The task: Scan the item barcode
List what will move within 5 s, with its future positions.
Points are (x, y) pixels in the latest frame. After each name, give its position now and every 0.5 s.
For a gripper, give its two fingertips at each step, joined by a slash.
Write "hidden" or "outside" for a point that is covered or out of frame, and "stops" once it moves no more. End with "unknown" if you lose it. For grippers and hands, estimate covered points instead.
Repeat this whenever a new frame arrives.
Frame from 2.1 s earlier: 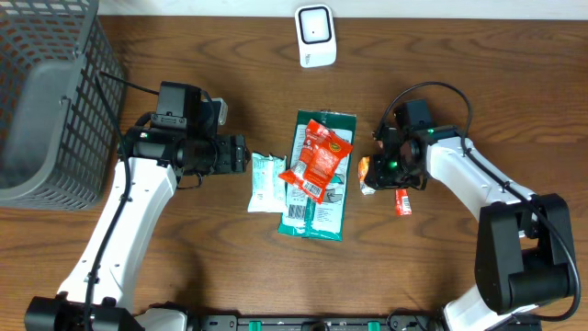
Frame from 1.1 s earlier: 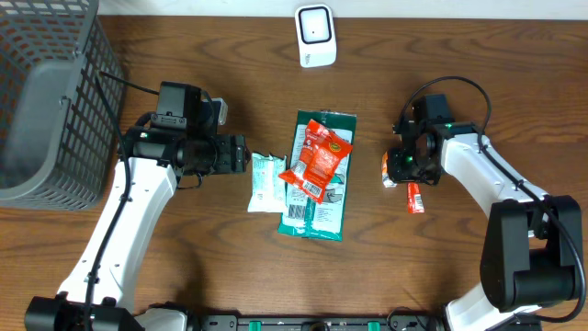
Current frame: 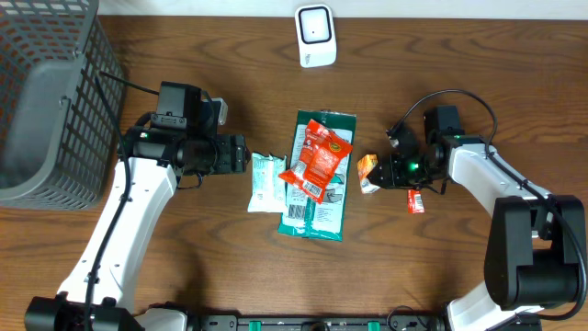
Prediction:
small orange box: (369, 174) (375, 174) (384, 174) (385, 174) hidden hidden hidden hidden (359, 110) (338, 41) (313, 15)
robot's right gripper: (369, 179)/(379, 180) (378, 175)/(401, 177) (386, 160)/(407, 160) (365, 169)/(382, 165) (371, 168)/(385, 164) (372, 177)/(387, 173) (375, 178)/(386, 176) (385, 181)/(385, 181) (368, 125)/(368, 125) (331, 32)/(331, 32) (320, 6)/(320, 6)

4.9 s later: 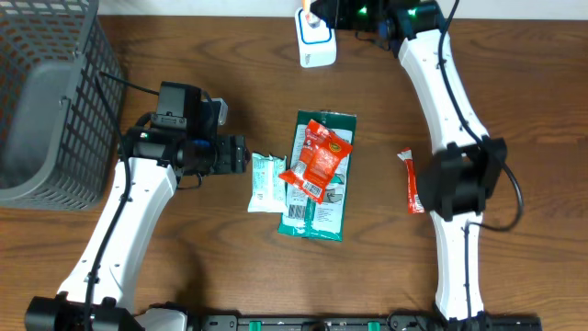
small orange box: (312, 11) (314, 25) (340, 22) (406, 60) (499, 126) (514, 148) (510, 160) (508, 165) stops
red stick sachet: (412, 180) (412, 180) (412, 180) (412, 180) (412, 180) (412, 180) (412, 180) (410, 182) (408, 185) (407, 186) (394, 187)
robot's right gripper: (316, 8)/(316, 8) (316, 28)/(316, 28) (329, 25)/(329, 25) (434, 64)/(434, 64) (508, 125)/(508, 125) (505, 151)/(550, 167) (455, 124)/(483, 136) (412, 160)/(412, 160) (403, 170)/(405, 170) (407, 159)/(409, 159) (412, 189)/(414, 190)

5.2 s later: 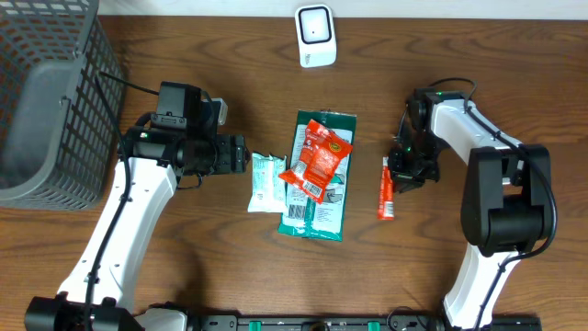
red stick sachet: (386, 188) (379, 187) (379, 187) (390, 194) (397, 202) (398, 205) (401, 203) (404, 200) (402, 195) (398, 189) (393, 182)
robot's right gripper: (395, 191)/(397, 191) (386, 179)/(386, 179) (356, 173)/(356, 173) (395, 177)/(395, 177) (417, 205)/(417, 205) (395, 192)/(395, 192) (371, 218)/(371, 218) (371, 174)/(371, 174) (393, 180)/(412, 177) (396, 195)/(406, 192) (376, 176)/(400, 170)

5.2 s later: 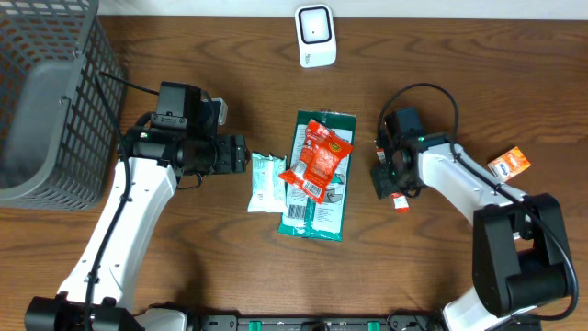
red stick sachet: (391, 179) (391, 179) (390, 179) (386, 179) (380, 180) (379, 182) (379, 183) (379, 183) (375, 172) (366, 135) (349, 99)
robot's right gripper: (379, 188)/(406, 182) (385, 194)/(400, 191) (388, 194)/(402, 191) (381, 195)/(393, 192) (380, 193)/(391, 190) (380, 194)/(391, 190) (383, 195)/(390, 193) (384, 194)/(384, 194) (379, 187)/(379, 187) (367, 153)/(367, 153) (343, 30)/(343, 30)

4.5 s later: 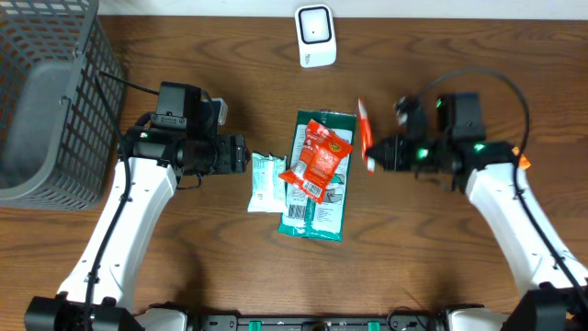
red stick sachet: (366, 135) (349, 99) (332, 62) (315, 26) (310, 35) (318, 23) (347, 18) (383, 16) (419, 14) (421, 67) (422, 95)
robot's right gripper: (367, 153)/(367, 153) (343, 30)/(343, 30) (327, 40)/(327, 40) (316, 41)/(316, 41) (312, 50)/(312, 50) (322, 35)/(322, 35) (345, 23)/(345, 23) (397, 2)/(397, 2) (420, 31)/(420, 31) (417, 92)/(417, 92) (467, 124)/(470, 126)

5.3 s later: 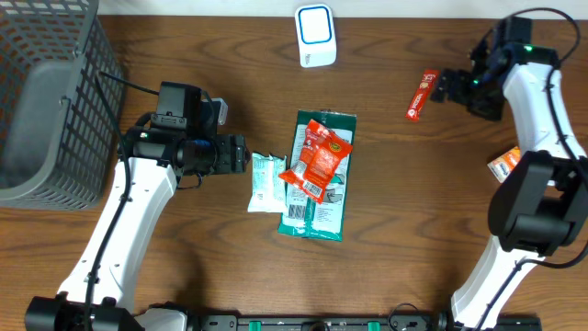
small orange box: (508, 165) (508, 165) (508, 165) (508, 165) hidden hidden (532, 176) stops
red stick sachet: (422, 95) (422, 95) (444, 117) (478, 152) (499, 177) (499, 177) (499, 177) (499, 177) (499, 177) hidden hidden
robot's left gripper: (215, 153)/(250, 153) (215, 153)/(250, 153) (215, 153)/(250, 153) (215, 153)/(250, 153) (215, 153)/(250, 153) (215, 153)/(250, 153) (215, 153)/(250, 153) (213, 141)/(255, 142) (262, 150)/(277, 152) (290, 162)/(295, 163) (292, 159)/(295, 160)
robot's right gripper: (430, 95)/(469, 110) (411, 89)/(433, 98) (434, 108)/(434, 108) (480, 160)/(480, 160) (489, 174)/(517, 183) (434, 129)/(459, 140) (338, 134)/(356, 137) (337, 132)/(348, 136) (341, 146)/(347, 150) (325, 154)/(341, 158) (322, 148)/(346, 157)

